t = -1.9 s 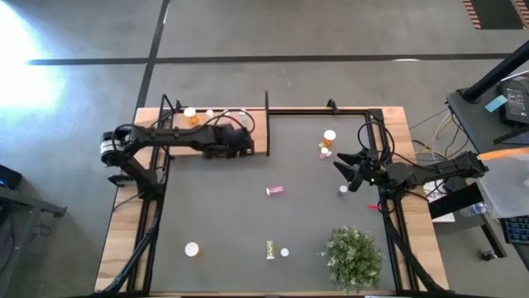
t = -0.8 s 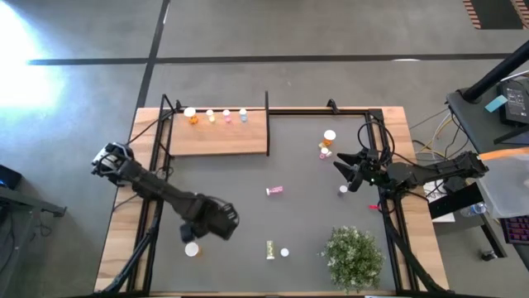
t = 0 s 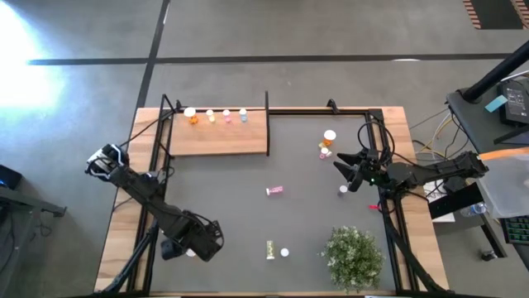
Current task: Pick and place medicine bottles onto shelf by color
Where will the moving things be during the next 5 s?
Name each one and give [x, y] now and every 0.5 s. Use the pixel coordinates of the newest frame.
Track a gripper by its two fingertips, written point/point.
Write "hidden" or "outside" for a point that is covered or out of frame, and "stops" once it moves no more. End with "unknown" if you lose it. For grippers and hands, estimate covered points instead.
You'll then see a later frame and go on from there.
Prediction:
orange bottle with white cap: [193, 250] hidden hidden hidden hidden hidden [198, 155] [195, 141] [193, 135] [191, 132] [191, 130]
robot's left gripper: [189, 251]/[207, 243] [186, 257]/[205, 246] [189, 255]/[205, 245] [193, 253]/[203, 246] [195, 224]/[205, 217] [196, 181]/[206, 177] [193, 152]/[203, 149] [186, 138]/[195, 135] [186, 133]/[195, 131] [184, 128]/[194, 127] [184, 127]/[193, 126]

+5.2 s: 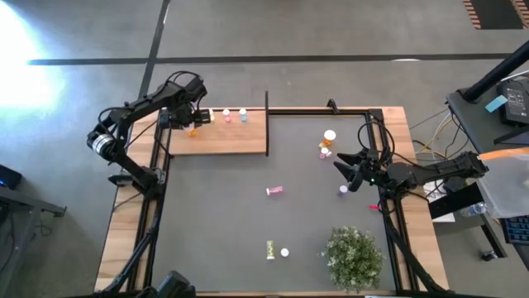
robot's left gripper: [184, 127]/[193, 126] [184, 127]/[194, 125] [183, 127]/[196, 125] [186, 127]/[201, 125] [189, 130]/[203, 128] [196, 137]/[211, 134] [209, 160]/[224, 158] [229, 198]/[244, 197] [247, 222]/[263, 222] [260, 238]/[276, 240] [261, 247]/[277, 245]

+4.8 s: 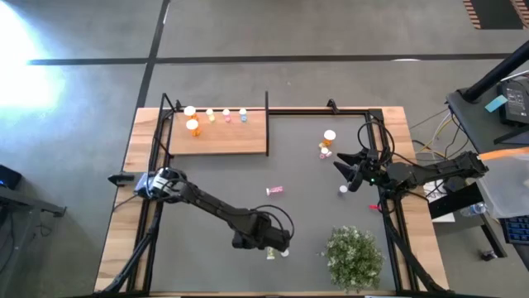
yellow-green bottle with white cap: [270, 250] [270, 250] [270, 251] [264, 247] [252, 232] [241, 217] [230, 196] [225, 186] stops
robot's left gripper: [260, 245]/[277, 245] [260, 247]/[275, 244] [263, 247]/[273, 245] [262, 249]/[268, 248] [254, 244]/[259, 244] [236, 208]/[242, 207] [226, 187]/[230, 185] [221, 185]/[224, 181] [219, 181]/[222, 177] [216, 180]/[223, 174] [215, 167]/[230, 168]

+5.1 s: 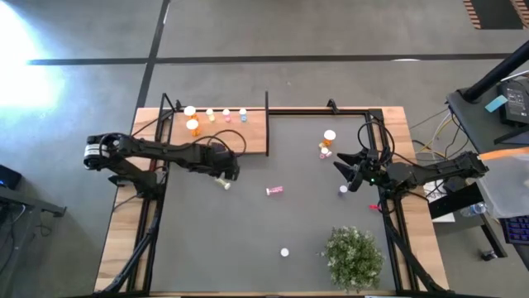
robot's left gripper: [217, 164]/[231, 169] [225, 168]/[226, 183] [225, 168]/[221, 183] [225, 177]/[217, 191] [228, 180]/[221, 194] [227, 181]/[219, 194] [226, 185]/[219, 195] [225, 186]/[221, 193] [228, 183]/[226, 189] [234, 178]/[233, 183] [244, 152]/[247, 157]

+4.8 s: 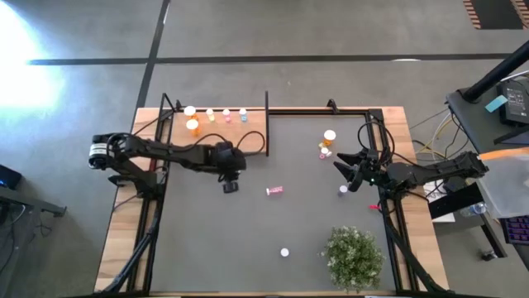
yellow-green bottle with white cap: hidden hidden [230, 133] [225, 134] [219, 134] [214, 134] [214, 134] [218, 135] [220, 135] [223, 135] [227, 136]
robot's left gripper: [240, 164]/[241, 170] [240, 134]/[245, 137] [230, 128]/[235, 129] [223, 128]/[228, 128] [216, 130]/[222, 130] [210, 129]/[216, 129] [212, 129]/[218, 130] [218, 131]/[223, 131] [218, 130]/[223, 131] [220, 131]/[226, 132] [226, 129]/[231, 130]

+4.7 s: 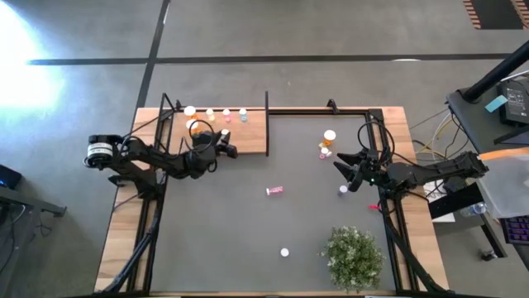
yellow-green bottle with white cap: [225, 136] [228, 136] [231, 137] [231, 137] [231, 137] [232, 137] [232, 137] [232, 137] [226, 134] [216, 130] [212, 126]
robot's left gripper: [224, 130]/[229, 132] [226, 130]/[231, 131] [230, 131]/[235, 133] [231, 132]/[236, 134] [231, 132]/[236, 134] [231, 132]/[237, 134] [232, 132]/[237, 134] [232, 132]/[237, 134] [224, 129]/[230, 130] [213, 125]/[219, 125] [209, 122]/[214, 121]

